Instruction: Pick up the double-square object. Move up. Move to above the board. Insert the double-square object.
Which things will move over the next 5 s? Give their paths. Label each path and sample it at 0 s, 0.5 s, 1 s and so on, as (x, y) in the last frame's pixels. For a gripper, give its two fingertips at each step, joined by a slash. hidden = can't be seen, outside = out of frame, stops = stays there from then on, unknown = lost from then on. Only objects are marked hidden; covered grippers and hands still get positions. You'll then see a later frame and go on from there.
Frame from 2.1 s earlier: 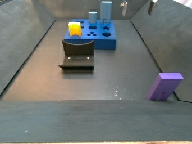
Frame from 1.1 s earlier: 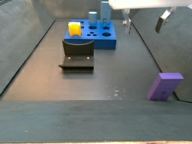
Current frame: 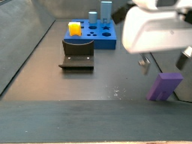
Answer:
purple double-square block: (165, 87) (164, 87) (163, 86) (162, 86) (161, 86) (160, 86) (162, 85) (164, 78) (170, 67) (178, 52) (188, 35)
gripper: (147, 73)/(178, 69) (152, 80)/(182, 75) (145, 84)/(176, 79) (148, 84)/(179, 80) (157, 83)/(171, 82) (156, 82)/(170, 81) (157, 83)/(171, 82) (161, 73)/(175, 71) (168, 61)/(182, 59) (177, 45)/outside (190, 23)/outside

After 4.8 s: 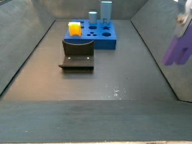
purple double-square block: (184, 41) (191, 24) (191, 4) hidden hidden hidden hidden hidden hidden hidden hidden
gripper: (184, 33)/outside outside outside outside outside outside outside outside outside outside outside

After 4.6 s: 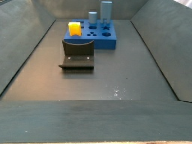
purple double-square block: hidden hidden (98, 0) (92, 0) (86, 1) (81, 6) (76, 11) (76, 14) (76, 15) (77, 16) (80, 19)
gripper: outside outside outside outside outside (73, 2)/(82, 2) (70, 6)/(78, 6) (71, 8)/(79, 8) (72, 10)/(80, 10) (72, 10)/(80, 10) (75, 14)/(83, 13)

